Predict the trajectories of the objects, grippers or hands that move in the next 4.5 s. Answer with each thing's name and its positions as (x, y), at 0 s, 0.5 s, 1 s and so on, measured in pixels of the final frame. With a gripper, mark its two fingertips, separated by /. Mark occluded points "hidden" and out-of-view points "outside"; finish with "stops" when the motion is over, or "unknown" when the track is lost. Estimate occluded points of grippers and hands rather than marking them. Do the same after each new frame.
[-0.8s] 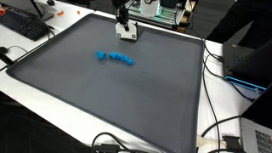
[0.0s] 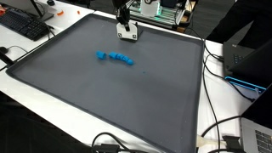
gripper: (129, 31)/(129, 31) (128, 29)/(128, 30) (129, 29)/(129, 30) (130, 30)/(129, 30) (130, 31)/(129, 31) (129, 31)/(129, 32) (130, 29)/(128, 33) (127, 16)/(128, 24) outside/(127, 5) outside/(133, 0)

